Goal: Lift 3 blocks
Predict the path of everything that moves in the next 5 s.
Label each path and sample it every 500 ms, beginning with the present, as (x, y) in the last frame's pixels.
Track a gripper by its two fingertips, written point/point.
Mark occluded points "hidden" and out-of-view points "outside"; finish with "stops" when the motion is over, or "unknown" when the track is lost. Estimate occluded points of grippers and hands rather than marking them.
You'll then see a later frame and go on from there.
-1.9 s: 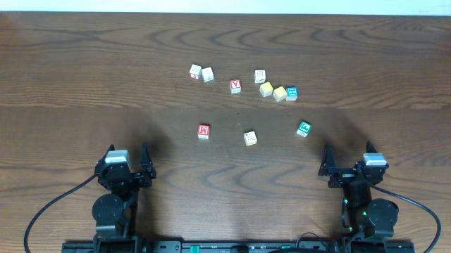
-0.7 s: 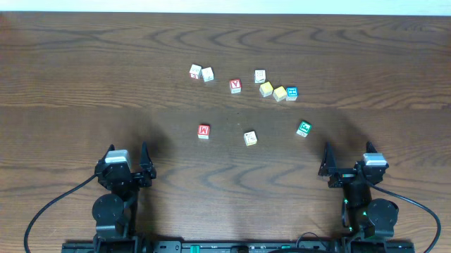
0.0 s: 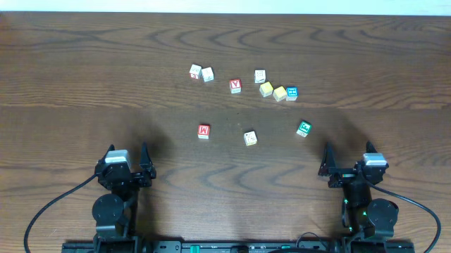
robot's left gripper: (115, 146)/(144, 143) (146, 145)/(168, 147) (157, 138)/(174, 151) (136, 126)/(160, 127) (168, 113)/(187, 115) (186, 133)/(213, 136) (183, 137)/(209, 132) (191, 135)/(216, 133) (186, 125)/(209, 125) (189, 126)/(211, 126) (192, 129)/(214, 130)

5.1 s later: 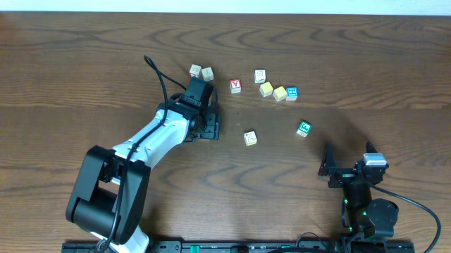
red M block: hidden hidden hidden hidden hidden hidden (208, 137) hidden hidden hidden (225, 137)
robot's left gripper: (192, 128)/(214, 129) (193, 130)/(215, 131) (195, 130)/(214, 131) (197, 131)/(212, 131) (199, 131)/(209, 131) (199, 132)/(208, 132) (209, 139)/(218, 138) (222, 137)/(231, 137) (218, 136)/(233, 136) (201, 120)/(225, 119) (110, 137)/(139, 122)

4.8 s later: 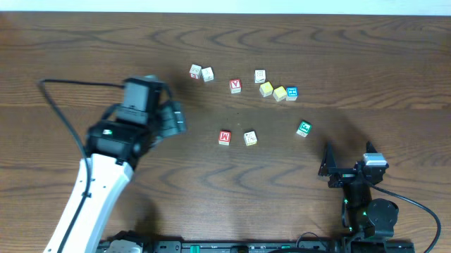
robot's left gripper: (143, 124)/(173, 115) (96, 145)/(123, 127) stops
robot's right gripper: (328, 143)/(366, 143) (330, 140)/(368, 139) (343, 159)/(372, 136) (354, 143)/(393, 122) (311, 110)/(342, 102) (264, 129)/(298, 126) (247, 118)/(281, 116) (239, 136)/(264, 129) (243, 141)/(262, 134) (246, 138)/(258, 135) (247, 138)/(254, 136)

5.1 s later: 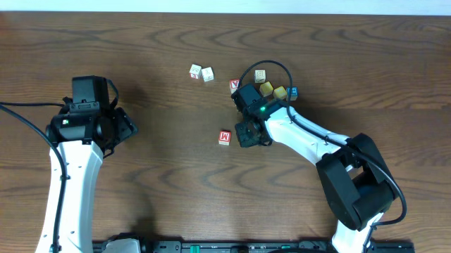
robot's right gripper: (246, 139)/(253, 137) (241, 138)/(249, 138) (245, 138)/(253, 138) (245, 137)/(258, 137) (238, 127)/(257, 127) (212, 136)/(231, 134) (216, 141)/(233, 140) (221, 138)/(230, 138) (228, 137)/(236, 137) (228, 138)/(239, 138) (224, 133)/(241, 132)

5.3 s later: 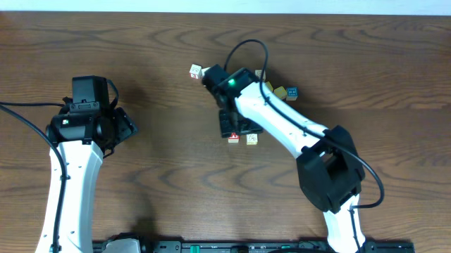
robot's right gripper: (233, 134)/(253, 131) (248, 137)/(268, 134) (245, 137)/(264, 136) (246, 139)/(259, 138) (244, 135)/(254, 134) (242, 133)/(251, 132) (242, 132)/(252, 132) (241, 135)/(256, 136) (246, 135)/(256, 135) stops

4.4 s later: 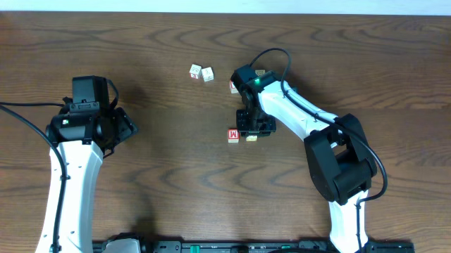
robot's right gripper: (246, 136)/(256, 135) (245, 137)/(254, 137) (242, 138)/(252, 138) (241, 138)/(252, 137) (242, 133)/(256, 132) (282, 116)/(300, 117) (299, 119)/(319, 118) (296, 131)/(316, 126) (295, 140)/(312, 133) (295, 137)/(308, 131) (293, 135)/(308, 127)

